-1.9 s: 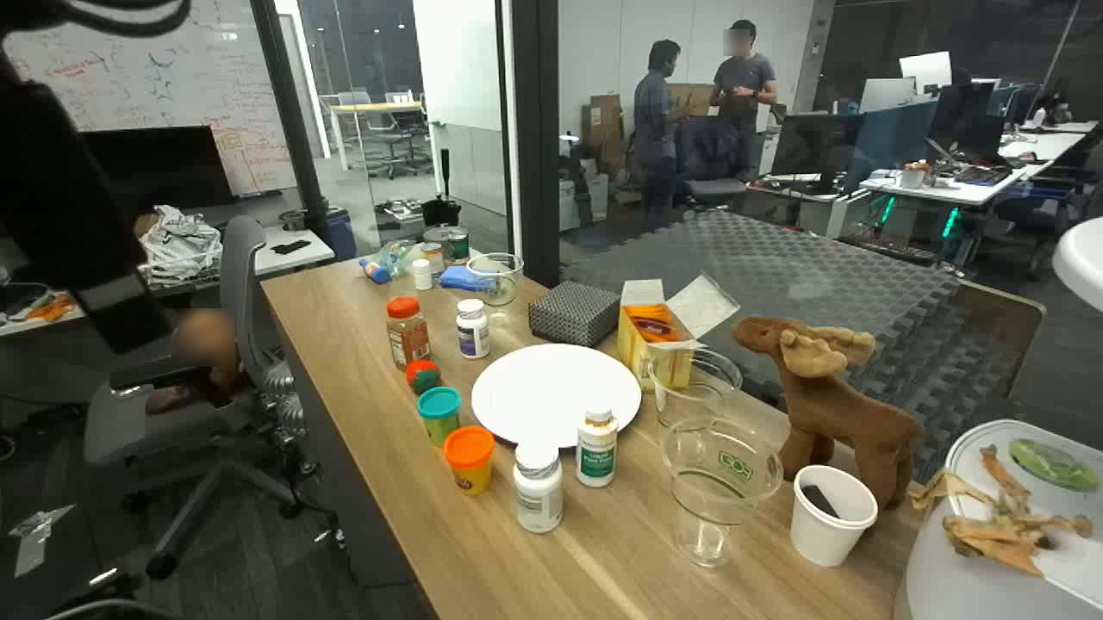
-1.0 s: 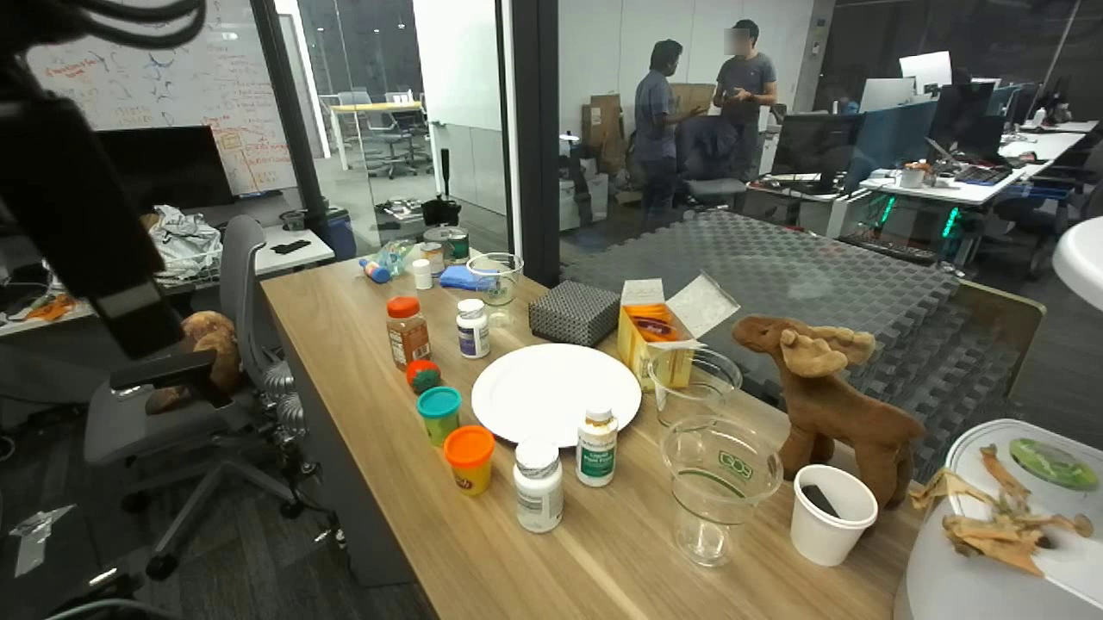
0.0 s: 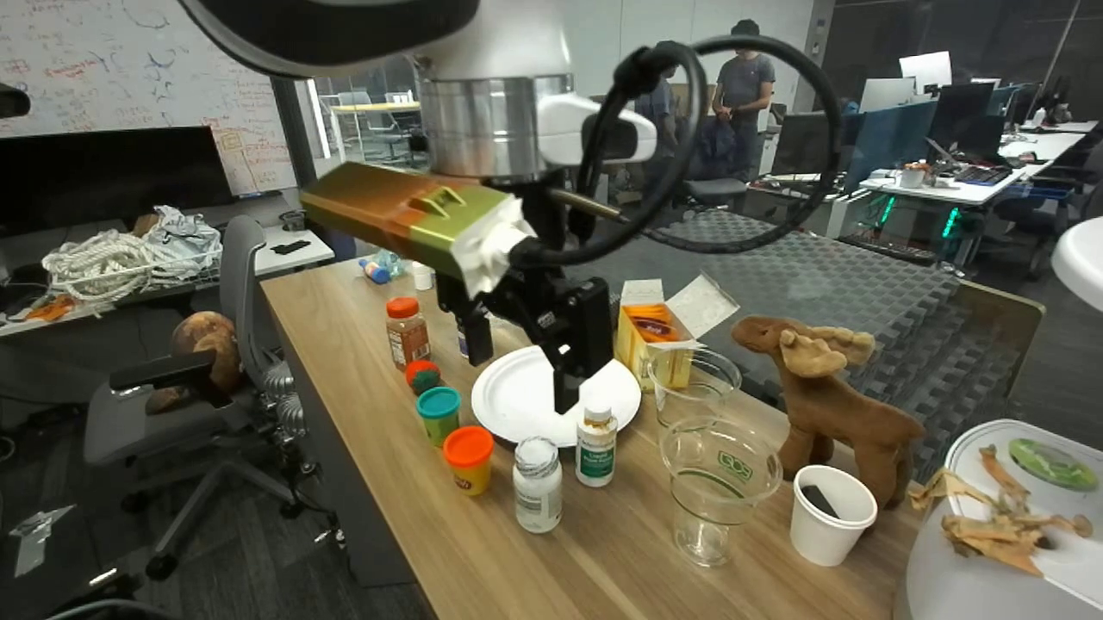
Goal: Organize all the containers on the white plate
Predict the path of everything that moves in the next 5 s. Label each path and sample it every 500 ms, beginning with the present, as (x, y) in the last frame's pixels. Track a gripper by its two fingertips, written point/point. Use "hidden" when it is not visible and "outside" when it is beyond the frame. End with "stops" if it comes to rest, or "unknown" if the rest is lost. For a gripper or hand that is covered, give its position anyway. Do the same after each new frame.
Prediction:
white pill bottle with green label: (596, 448) (596, 448) (596, 448) (596, 448) (598, 447) (599, 446) (598, 446) (608, 448) (608, 429) (592, 411) (575, 394)
gripper: (563, 405)/(482, 364) (619, 421)/(540, 383) (630, 444)/(556, 403) (648, 429)/(578, 392) (626, 424)/(596, 409) (652, 429)/(591, 405) (648, 441)/(572, 409) (628, 437)/(593, 422) (622, 414)/(597, 403) (560, 329)/(537, 322) (536, 368)/(514, 362)

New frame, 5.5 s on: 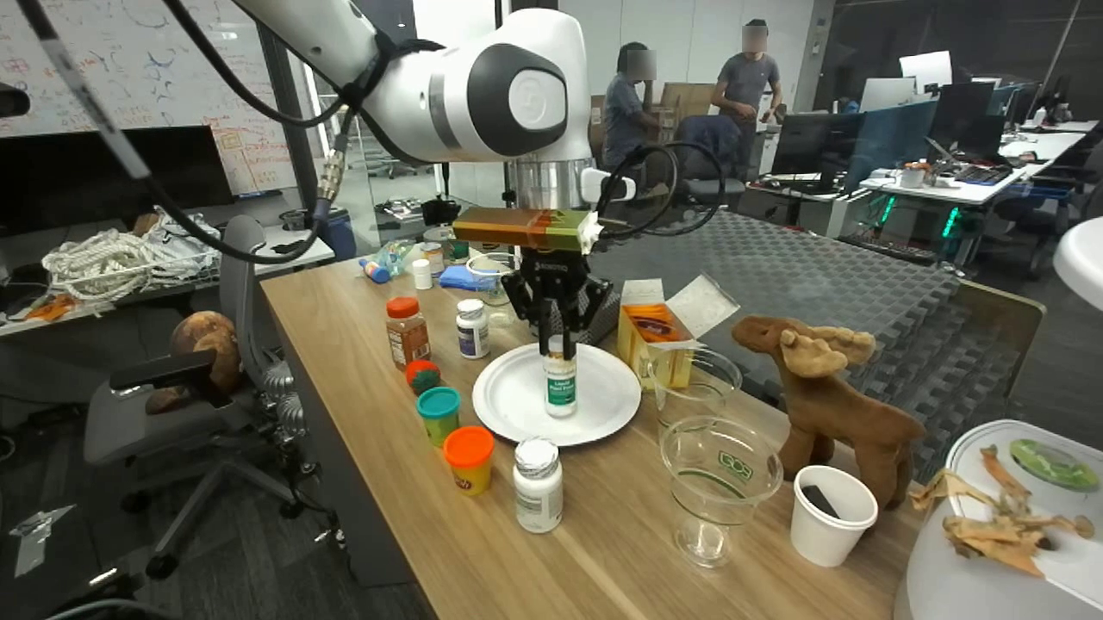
white pill bottle with green label: (560, 377) (582, 348) (591, 356) (591, 356) (591, 356) (591, 356) (591, 356) hidden hidden hidden hidden
gripper: (570, 357)/(549, 353) (590, 329)/(570, 327) (601, 342)/(574, 335) (595, 287)/(533, 276) (562, 250)/(489, 232) (566, 341)/(492, 284) (561, 357)/(489, 297) (615, 430)/(550, 362) (589, 511)/(537, 435) (582, 506)/(533, 440) (578, 494)/(550, 457)

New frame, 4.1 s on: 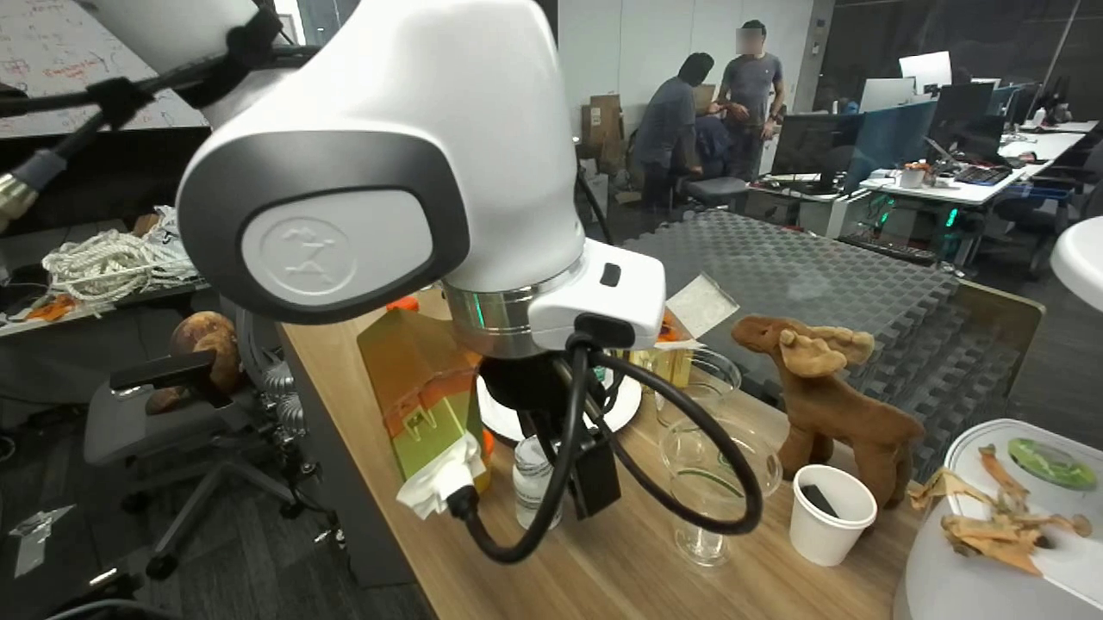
wide white pill bottle with grey label: (538, 486) (540, 485) (543, 484) (544, 486) (540, 492) (537, 498) (537, 497) (537, 490) (527, 421) (564, 366) (600, 380)
gripper: (586, 508)/(534, 436) (583, 508)/(535, 443) (580, 490)/(552, 455) (607, 482)/(556, 422) (594, 492)/(546, 430) (584, 523)/(539, 457) (547, 516)/(520, 469) (544, 501)/(524, 467) (526, 423)/(506, 399) (574, 370)/(550, 352) (613, 389)/(589, 369)

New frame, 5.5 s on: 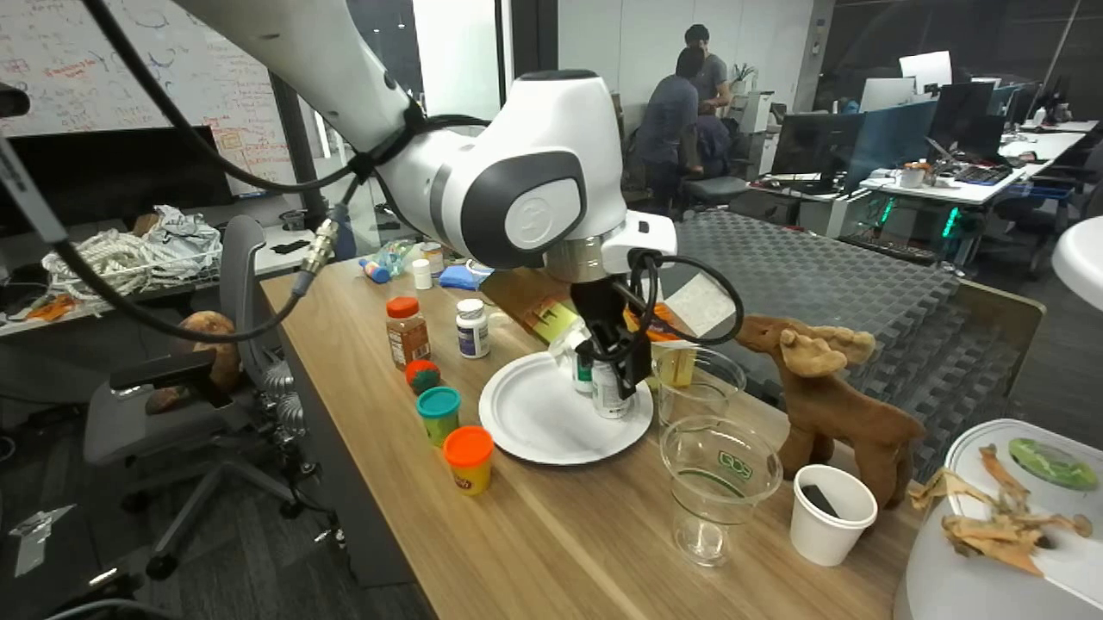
yellow Play-Doh tub with orange lid: (469, 460) (469, 460) (469, 460) (469, 460) (469, 460) (469, 460) (469, 460) (467, 461) (471, 460) (483, 418) (539, 386)
gripper: (626, 394)/(589, 365) (612, 380)/(567, 348) (590, 365)/(544, 335) (545, 411)/(500, 371) (490, 468)/(452, 417) (469, 490)/(433, 434) (466, 483)/(423, 430) (491, 480)/(441, 434) (487, 477)/(458, 452) (497, 430)/(469, 410) (556, 400)/(527, 383)

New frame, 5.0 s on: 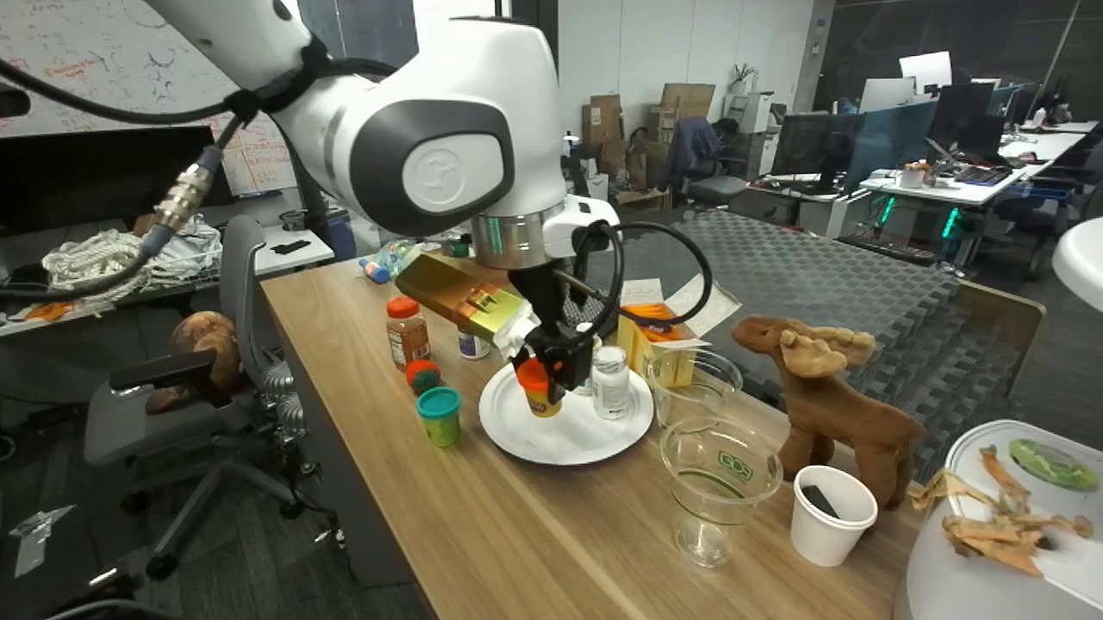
yellow Play-Doh tub with orange lid: (539, 386) (560, 397) (581, 408) (598, 417) stops
green Play-Doh tub with teal lid: (439, 417) (439, 417) (439, 417) (439, 417) (439, 417) (439, 417) (439, 417) (438, 416) (438, 413) (463, 385) (492, 354)
gripper: (556, 400)/(527, 383) (605, 431)/(576, 412) (620, 424)/(571, 394) (583, 392)/(528, 361) (473, 418)/(427, 383) (436, 407)/(393, 375) (458, 423)/(414, 392) (457, 435)/(414, 403) (452, 427)/(423, 409) (455, 407)/(431, 394) (496, 356)/(472, 345)

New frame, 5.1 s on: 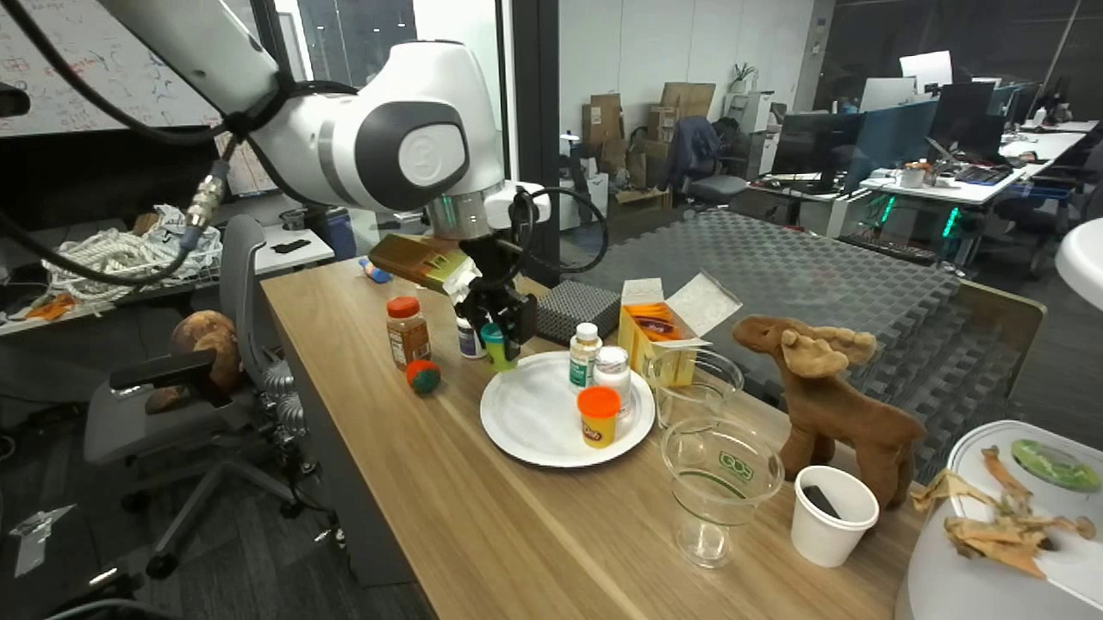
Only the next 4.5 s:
green Play-Doh tub with teal lid: (500, 346) (536, 369) (537, 369) (539, 367) stops
gripper: (513, 358)/(489, 348) (552, 384)/(529, 371) (553, 384)/(518, 363) (549, 342)/(504, 325) (547, 301)/(503, 295) (496, 318)/(460, 305) (479, 288)/(446, 274) (468, 309)/(437, 287) (467, 326)/(436, 302) (477, 330)/(446, 307)

